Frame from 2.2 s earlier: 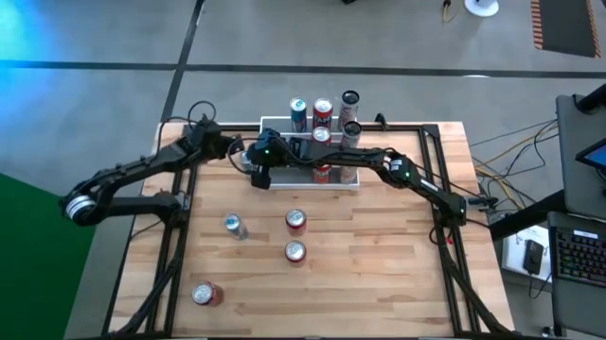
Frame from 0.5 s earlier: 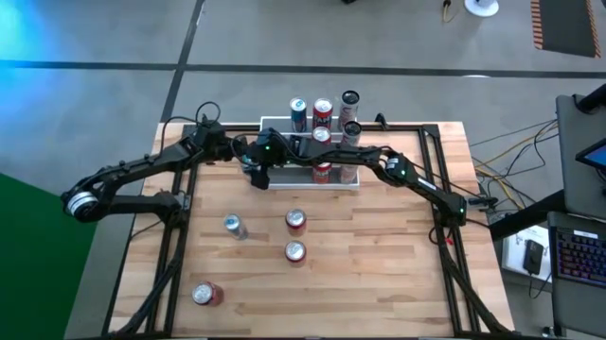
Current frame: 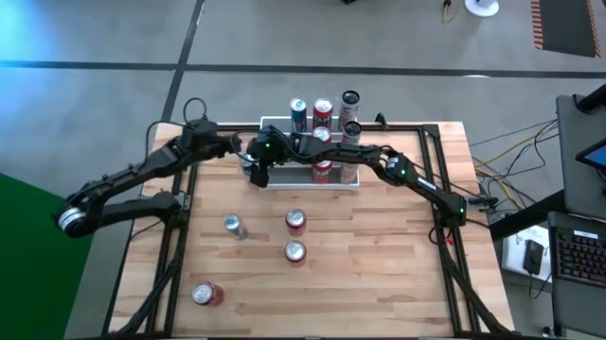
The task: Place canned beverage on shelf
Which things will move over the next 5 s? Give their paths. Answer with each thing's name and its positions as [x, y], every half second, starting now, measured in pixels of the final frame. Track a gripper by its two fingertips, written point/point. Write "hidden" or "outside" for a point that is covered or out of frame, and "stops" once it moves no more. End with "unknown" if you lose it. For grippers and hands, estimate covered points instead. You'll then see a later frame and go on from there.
slim blue and silver can: [247, 163] [247, 158] [259, 152] [265, 151] [270, 151] [272, 151] [272, 151] [273, 150] [276, 149] [291, 145] [297, 143]
robot's left gripper: [237, 142]/[241, 141] [222, 134]/[229, 135] [230, 136]/[234, 146] [250, 141]/[258, 156] [268, 138]/[277, 155] [270, 141]/[276, 152] [272, 139]/[278, 151] [274, 135]/[281, 151] [277, 136]/[283, 148] [294, 132]/[300, 145] [300, 132]/[305, 144]
robot's right gripper: [245, 166]/[248, 155] [243, 154]/[248, 143] [259, 146]/[263, 135] [265, 145]/[270, 134] [264, 147]/[270, 135] [268, 145]/[275, 133] [269, 144]/[276, 132] [268, 146]/[274, 133] [270, 148]/[277, 134] [292, 132]/[303, 113] [307, 131]/[319, 112]

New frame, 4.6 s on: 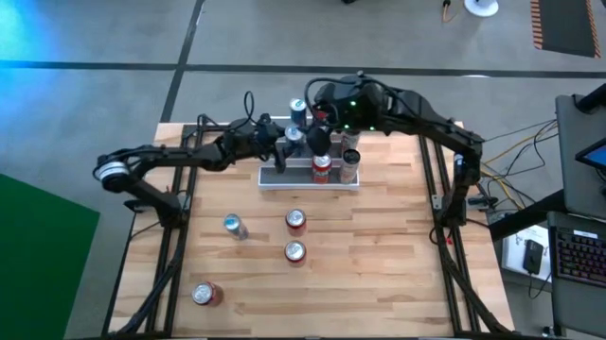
robot's left gripper: [297, 132]/[302, 144] [301, 134]/[305, 145] [300, 130]/[306, 144] [293, 125]/[300, 140] [273, 125]/[282, 138] [253, 155]/[263, 163] [248, 192]/[258, 200] [236, 201]/[246, 211] [228, 205]/[238, 222] [232, 208]/[243, 224] [227, 202]/[238, 219]
robot's right gripper: [298, 129]/[309, 110] [307, 130]/[319, 111] [310, 121]/[323, 102] [312, 116]/[325, 98] [307, 131]/[317, 114] [295, 169]/[300, 151] [291, 206]/[294, 188] [282, 198]/[290, 180] [285, 205]/[295, 187] [286, 201]/[296, 184] [286, 196]/[296, 179]

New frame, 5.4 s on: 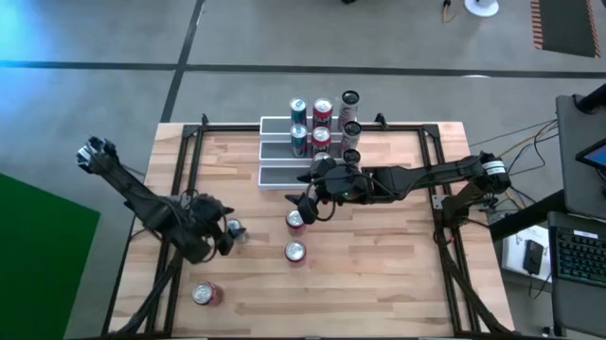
slim blue and silver can: [237, 230] [235, 230] [234, 229] [241, 212] [268, 182] [288, 171] [297, 169] stops
robot's left gripper: [234, 211]/[245, 228] [226, 213]/[241, 229] [227, 216]/[241, 228] [234, 204]/[244, 215] [267, 167]/[273, 181] [289, 158]/[292, 172] [299, 157]/[303, 170] [300, 156]/[304, 169] [290, 145]/[298, 162] [269, 146]/[278, 164] [261, 161]/[271, 178]
robot's right gripper: [285, 195]/[296, 179] [285, 194]/[296, 177] [284, 188]/[295, 172] [302, 167]/[311, 149] [316, 153]/[327, 135] [334, 157]/[345, 141] [340, 155]/[351, 139] [343, 158]/[355, 141] [344, 158]/[355, 141] [344, 158]/[355, 141] [338, 159]/[350, 142]

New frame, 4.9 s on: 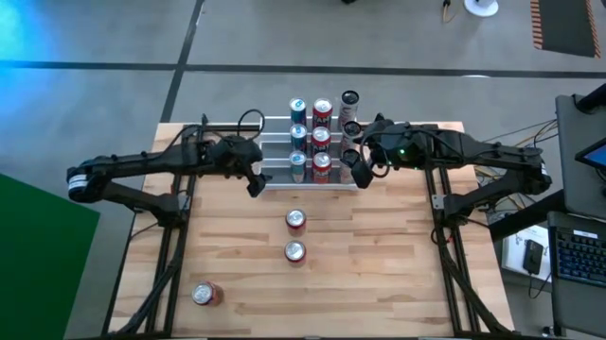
robot's left gripper: [262, 160]/[272, 177] [262, 165]/[273, 180] [262, 168]/[272, 182] [251, 166]/[263, 179] [246, 177]/[258, 189] [246, 179]/[258, 191] [255, 176]/[265, 190] [279, 193]/[283, 210] [270, 203]/[275, 220] [281, 234]/[281, 254] [294, 243]/[296, 263]
robot's right gripper: [340, 159]/[352, 142] [331, 159]/[342, 142] [329, 158]/[340, 141] [323, 166]/[333, 149] [318, 177]/[325, 160] [316, 175]/[322, 157] [310, 179]/[318, 164] [301, 191]/[310, 177] [312, 213]/[323, 198] [308, 230]/[319, 216] [313, 248]/[325, 234]

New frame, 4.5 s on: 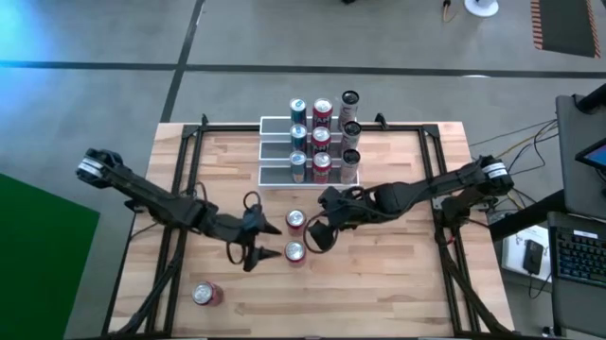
red soda can: [295, 253] [295, 253] [295, 252] [294, 252] [294, 253] [294, 253] [290, 244] [269, 192] [270, 155] [271, 124] [273, 115]
robot's left gripper: [281, 234]/[281, 254] [294, 243]/[296, 263] [297, 241]/[298, 262] [296, 237]/[298, 262] [294, 235]/[297, 261] [300, 243]/[302, 267] [296, 235]/[298, 254] [272, 181]/[278, 199] [268, 138]/[276, 153] [274, 113]/[281, 126] [276, 103]/[282, 117]
robot's right gripper: [308, 230]/[319, 216] [313, 248]/[325, 234] [315, 254]/[328, 240] [316, 253]/[328, 239] [317, 253]/[329, 238] [317, 253]/[329, 239] [319, 251]/[331, 237] [325, 224]/[337, 208] [341, 198]/[354, 184] [344, 176]/[357, 164] [344, 166]/[359, 155]

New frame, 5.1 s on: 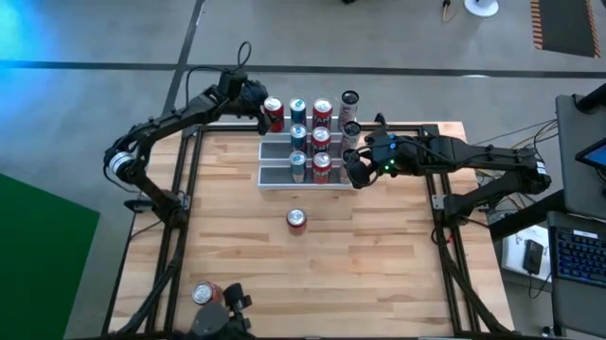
red soda can: [296, 222] [296, 222] [296, 222] [296, 222] [296, 222] [296, 222] [296, 222] [296, 222] [295, 223] [284, 235] [278, 239]
robot's left gripper: [276, 104]/[282, 117] [275, 103]/[283, 118] [260, 92]/[270, 111] [239, 123]/[249, 141] [259, 157]/[266, 177] [263, 174]/[268, 191] [275, 199]/[272, 215] [266, 195]/[261, 213] [255, 191]/[252, 208] [254, 190]/[252, 207] [250, 198]/[247, 215]
robot's right gripper: [344, 166]/[359, 155] [344, 164]/[359, 154] [344, 160]/[360, 150] [340, 150]/[354, 139] [332, 162]/[344, 150] [307, 218]/[316, 201] [292, 233]/[305, 219] [287, 223]/[306, 210] [283, 221]/[298, 210] [276, 244]/[281, 227] [271, 250]/[270, 230]

